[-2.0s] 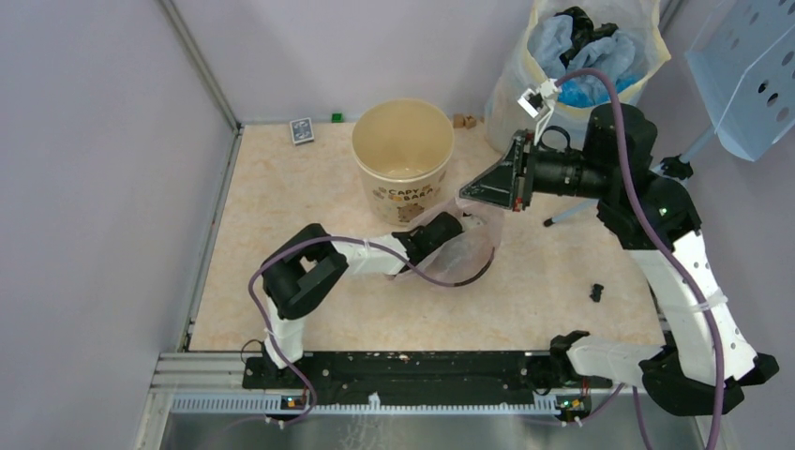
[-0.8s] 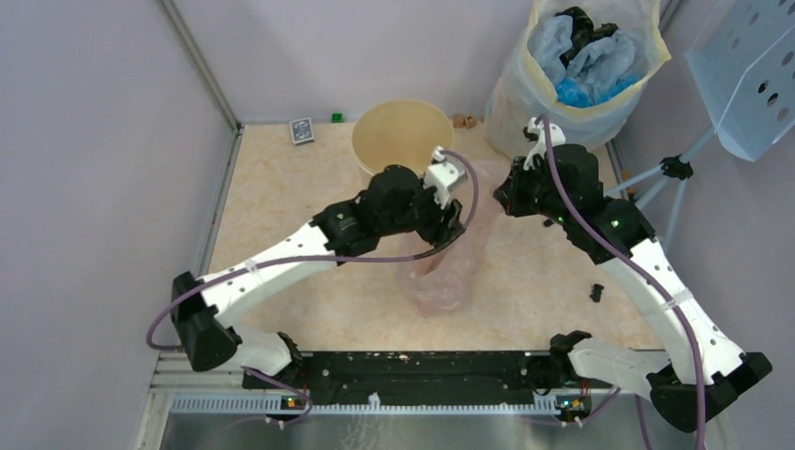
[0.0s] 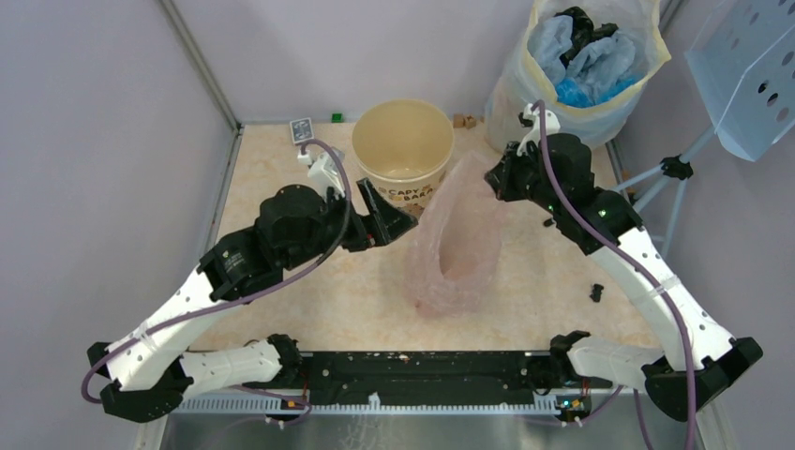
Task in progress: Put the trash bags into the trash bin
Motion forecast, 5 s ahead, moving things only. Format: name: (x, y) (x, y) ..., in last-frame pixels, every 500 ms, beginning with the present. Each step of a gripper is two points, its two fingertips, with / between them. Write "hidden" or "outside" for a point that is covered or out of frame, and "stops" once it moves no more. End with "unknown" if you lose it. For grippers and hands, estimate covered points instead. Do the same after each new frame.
pink plastic trash bag: (457, 239) (463, 241) (468, 242) (479, 235) (516, 219) (485, 148) (441, 108) (405, 112) (394, 115) (401, 120) (405, 118)
robot's left gripper: (389, 226)/(417, 220) (426, 276)/(450, 263) (450, 274)/(470, 262) (467, 248)/(467, 248) (470, 216)/(470, 216) (428, 134)/(428, 134) (400, 71)/(400, 71) (357, 103)/(357, 103) (345, 103)/(345, 103) (363, 117)/(363, 116) (365, 108)/(365, 108)
robot's right gripper: (487, 174)/(487, 174) (486, 171)/(486, 171) (485, 175)/(486, 175) (528, 165)/(528, 165) (590, 145)/(591, 145) (582, 85)/(582, 85) (484, 48)/(485, 48) (416, 67)/(416, 67) (418, 69)/(419, 68) (418, 86)/(419, 86) (407, 98)/(436, 91)

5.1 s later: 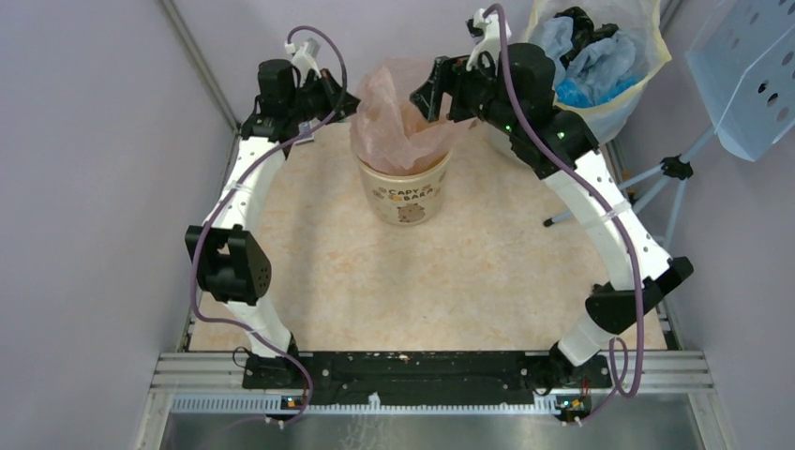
pink plastic trash bag: (405, 118) (408, 119) (405, 122) (400, 130) (399, 133) (399, 132) (400, 133) (401, 137) (401, 138) (399, 128) (397, 131)
robot's left gripper: (365, 105)/(365, 105) (365, 109)/(365, 109) (364, 115)/(364, 115) (370, 122)/(370, 122) (363, 119)/(380, 117) (331, 128)/(361, 118) (360, 137)/(390, 118) (373, 119)/(402, 107) (349, 133)/(362, 128) (339, 137)/(339, 137) (344, 138)/(344, 138)
robot's right gripper: (411, 96)/(444, 88) (452, 75)/(492, 68) (446, 100)/(450, 100) (422, 127)/(422, 127) (425, 137)/(426, 137) (437, 137)/(438, 137) (432, 142)/(433, 142) (430, 139)/(431, 139) (439, 137)/(440, 137) (430, 136)/(451, 127) (405, 127)/(432, 112)

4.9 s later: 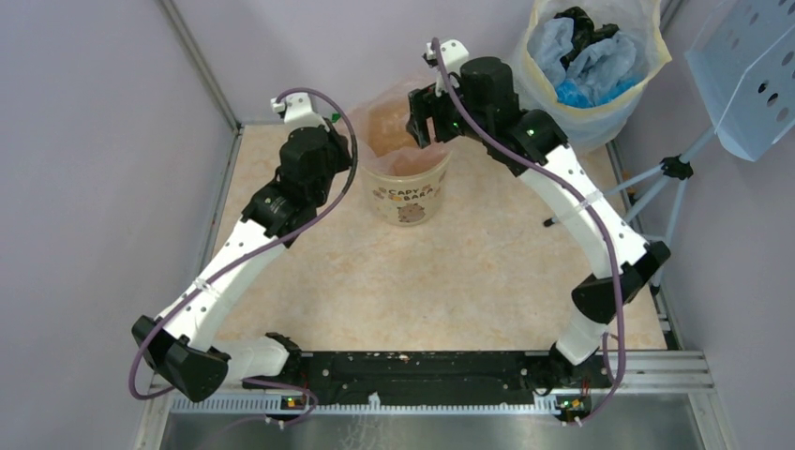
pink plastic trash bag: (397, 131) (397, 134) (403, 133) (407, 145) (410, 146) (408, 144) (407, 137) (415, 134) stops
beige capybara trash bin: (402, 162) (402, 162) (402, 162) (402, 162) (403, 162) (405, 162) (409, 154) (414, 146) stops
robot's left gripper: (344, 138)/(344, 138) (335, 149)/(335, 149) (328, 176)/(328, 176) (333, 189)/(333, 189) (332, 193)/(332, 193) (340, 178)/(343, 178) (341, 163)/(362, 160) (381, 169)/(393, 173) (357, 174)/(372, 172) (348, 156)/(364, 153) (349, 160)/(364, 158)
robot's right gripper: (407, 127)/(434, 113) (413, 129)/(413, 129) (475, 131)/(476, 131) (482, 174)/(483, 174) (486, 174)/(486, 174) (476, 165)/(480, 165) (456, 158)/(465, 158) (431, 192)/(440, 187) (456, 159)/(479, 153) (445, 127)/(472, 122) (453, 122)/(470, 121)

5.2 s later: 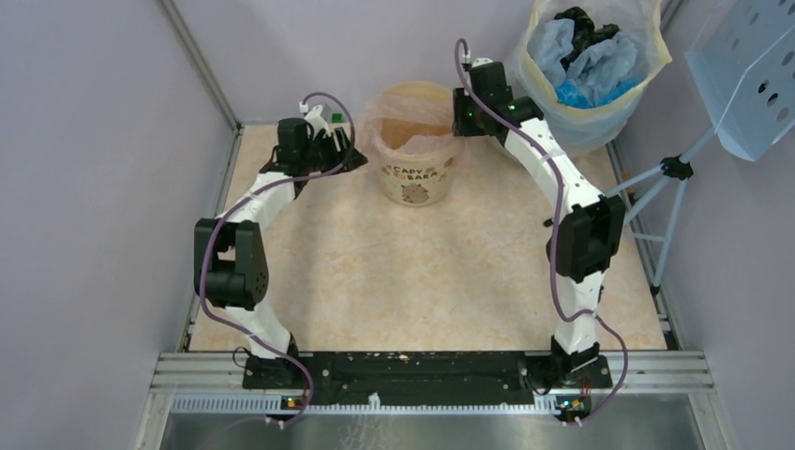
pink plastic trash bag: (415, 133) (419, 159) (430, 220) (430, 220) (427, 221) (426, 219) (424, 210) (422, 201) (422, 206) stops
beige capybara trash bin: (416, 143) (411, 160) (425, 224) stops
robot's left gripper: (351, 162)/(366, 159) (354, 178)/(367, 176) (356, 215)/(368, 215) (359, 230)/(364, 230) (358, 229)/(358, 229) (354, 223)/(354, 223) (356, 213)/(356, 213) (362, 214)/(362, 214) (373, 223)/(373, 223) stops
robot's right gripper: (453, 129)/(464, 128) (465, 148)/(466, 148) (472, 207)/(484, 204) (461, 196)/(498, 180) (410, 209)/(424, 189) (423, 191)/(424, 190) (430, 143)/(430, 143) (432, 140)/(433, 139) (431, 137)/(445, 130) (389, 168)/(412, 144) (403, 215)/(412, 199)

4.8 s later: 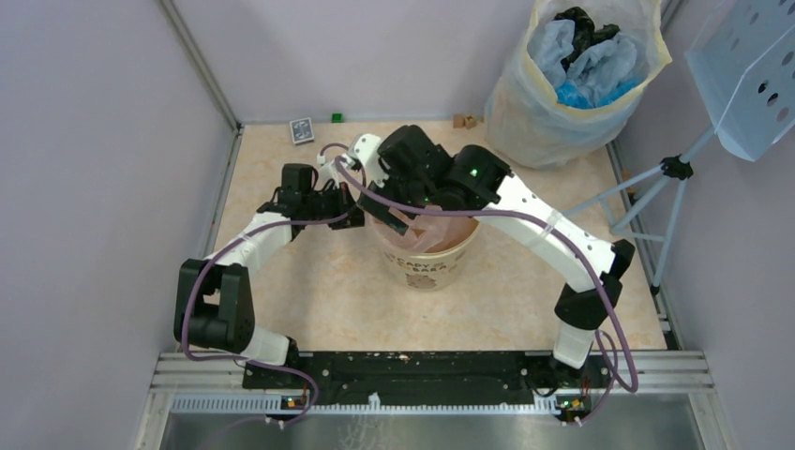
robot's right gripper: (388, 218)/(408, 183) (444, 195)/(445, 194) (510, 198)/(511, 198) (499, 236)/(500, 236) (498, 242)/(498, 242) (495, 243)/(496, 243) (501, 210)/(524, 203) (448, 182)/(471, 158) (459, 169)/(464, 164) (469, 151)/(469, 151) (466, 176)/(469, 175)

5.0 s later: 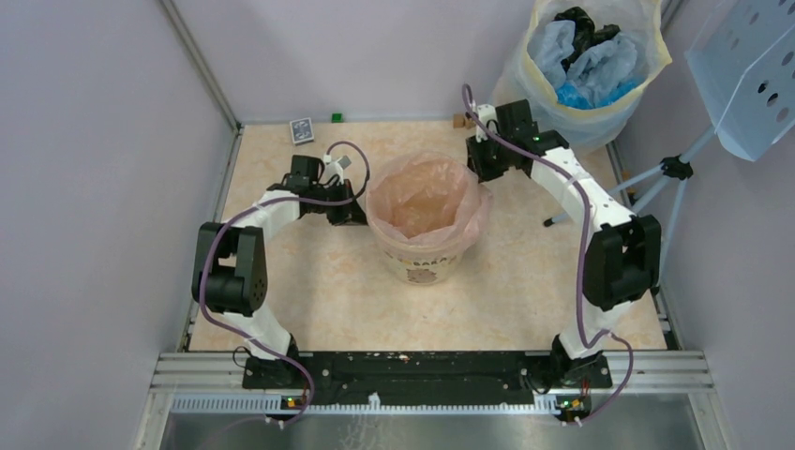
robot's left gripper: (370, 222)/(370, 222) (370, 223)/(370, 223) (370, 222)/(370, 222) (369, 223)/(369, 223) (373, 232)/(373, 232) (370, 232)/(370, 232) (348, 227)/(364, 221) (333, 220)/(352, 217) (339, 212)/(357, 214) (342, 205)/(359, 209) (346, 208)/(363, 212)
robot's right gripper: (466, 179)/(470, 177) (490, 157)/(515, 152) (481, 210)/(496, 207) (485, 239)/(485, 239) (481, 251)/(482, 251) (474, 256)/(474, 256) (492, 228)/(508, 228) (462, 190)/(463, 190) (418, 231)/(418, 230) (423, 259)/(424, 259) (424, 267)/(424, 266)

